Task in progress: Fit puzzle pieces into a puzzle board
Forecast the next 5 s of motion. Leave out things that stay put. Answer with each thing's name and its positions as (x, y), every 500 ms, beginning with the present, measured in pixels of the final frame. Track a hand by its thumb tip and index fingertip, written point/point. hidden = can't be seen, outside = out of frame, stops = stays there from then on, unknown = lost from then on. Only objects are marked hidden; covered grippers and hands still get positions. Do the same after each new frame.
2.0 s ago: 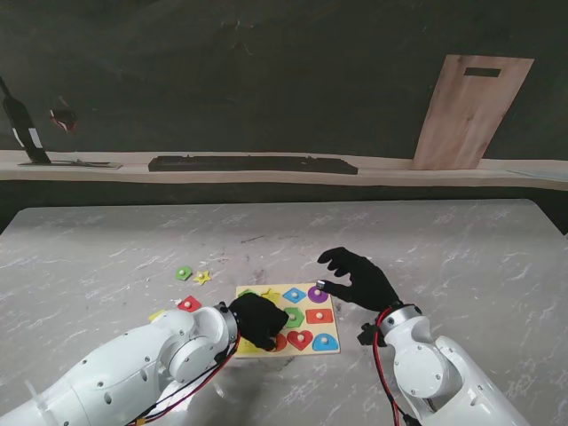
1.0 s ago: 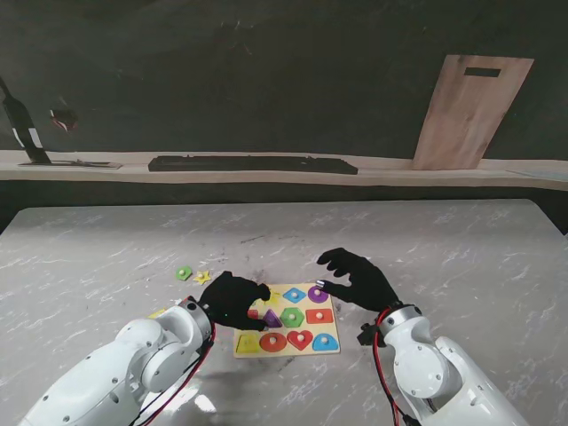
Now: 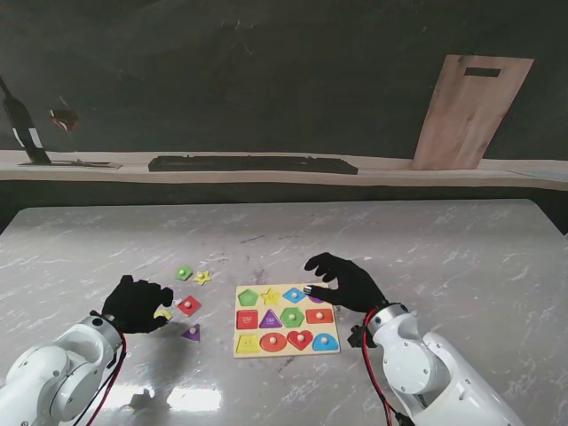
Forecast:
yellow trapezoid puzzle piece: (160, 319) (160, 319) (160, 319) (160, 319) (160, 319) (160, 319) (159, 319) (160, 321) (172, 322) (195, 320) (227, 317)
left hand: (165, 320)/(169, 303) (153, 323)/(160, 309) (157, 320)/(165, 308) (159, 319)/(167, 309) (160, 318)/(167, 310) (160, 318)/(166, 311) (160, 318)/(165, 311) (160, 320)/(164, 312) (173, 321)/(177, 311) (196, 320)/(200, 308) (228, 317)/(230, 305)

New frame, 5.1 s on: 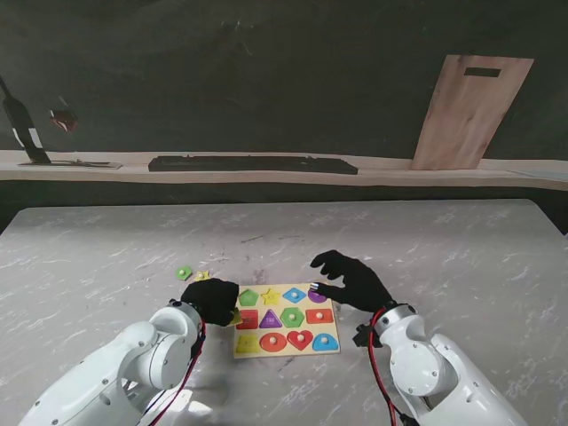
yellow trapezoid puzzle piece: (232, 317) (247, 327) (249, 337) (248, 343) stops
left hand: (233, 316)/(235, 304) (248, 326)/(250, 313) (250, 335)/(253, 322) (249, 340)/(253, 328) (249, 341)/(253, 329) (248, 343)/(253, 330) (250, 344)/(254, 328) (254, 344)/(255, 324) (250, 334)/(247, 311) (240, 315)/(231, 289) (198, 312)/(196, 285)

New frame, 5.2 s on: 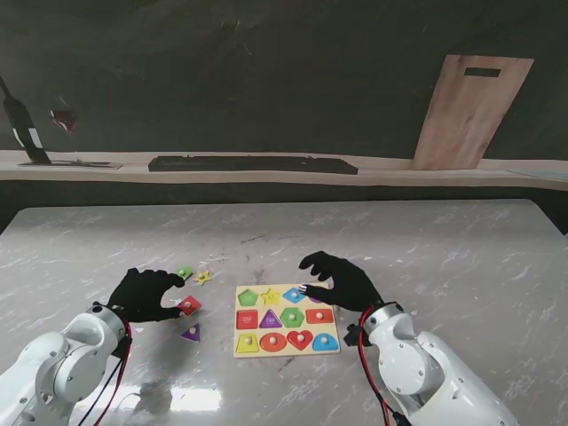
purple triangle puzzle piece: (193, 334) (193, 334) (193, 334) (193, 334) (193, 334) (192, 334) (192, 335) (192, 335) (192, 336) (196, 333) (208, 323)
left hand: (183, 311)/(183, 284) (172, 318)/(180, 297) (179, 325)/(187, 307) (186, 333)/(194, 318) (190, 335)/(197, 323) (189, 335)/(196, 325) (189, 335)/(195, 327) (190, 335)/(195, 327) (190, 336)/(196, 328) (194, 334)/(200, 324) (207, 322)/(210, 313)

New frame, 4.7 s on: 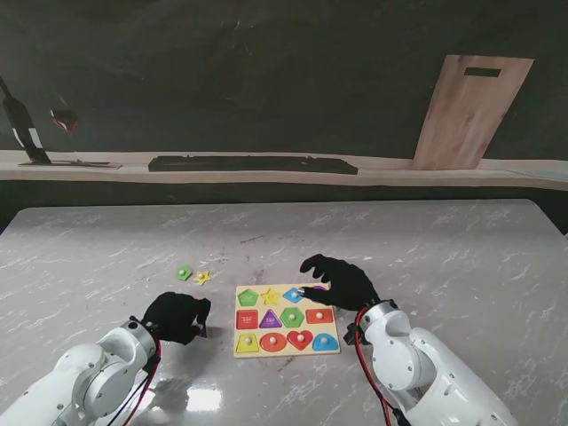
purple triangle puzzle piece: (200, 331) (218, 316) (243, 304) (258, 304) (266, 314) (271, 318) stops
left hand: (198, 331)/(202, 321) (217, 315)/(219, 306) (243, 304)/(245, 294) (257, 304)/(260, 295) (264, 314)/(268, 304) (269, 318)/(272, 308) (269, 318)/(273, 308) (270, 321)/(274, 310) (272, 321)/(275, 309) (275, 319)/(274, 303) (277, 312)/(270, 294)
right hand: (298, 291)/(301, 271) (303, 288)/(305, 267) (309, 284)/(310, 263) (311, 281)/(312, 261) stops

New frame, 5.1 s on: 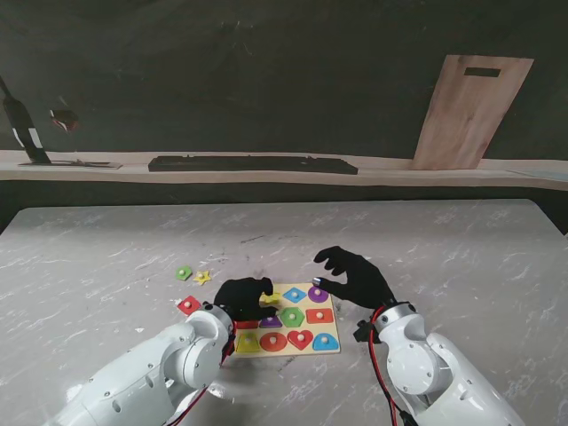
left hand: (277, 311)/(270, 292) (271, 294)/(264, 276) (237, 293)/(234, 272) (198, 296)/(199, 277) (184, 309)/(191, 293) (184, 309)/(193, 296) stops
right hand: (313, 281)/(315, 261) (311, 281)/(312, 261) (310, 281)/(311, 261) (303, 288)/(304, 267) stops

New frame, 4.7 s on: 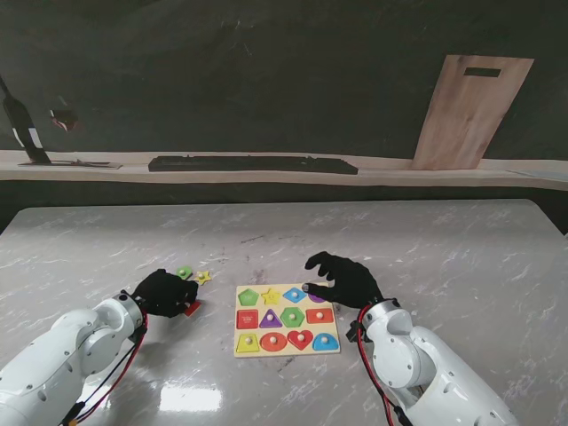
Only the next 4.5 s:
red square puzzle piece: (188, 305) (189, 304) (191, 304) (204, 299) (227, 297) (245, 302) (248, 311) (248, 316) stops
left hand: (186, 308)/(192, 300) (187, 307)/(193, 299) (188, 306)/(193, 297) (202, 302)/(207, 293) (226, 300)/(230, 291) (243, 305)/(246, 295) (247, 313)/(251, 303) (247, 319)/(251, 308) stops
right hand: (304, 288)/(305, 267) (304, 287)/(306, 267) (304, 287)/(307, 267) (304, 287)/(305, 267) (307, 285)/(308, 265) (312, 282)/(314, 262) stops

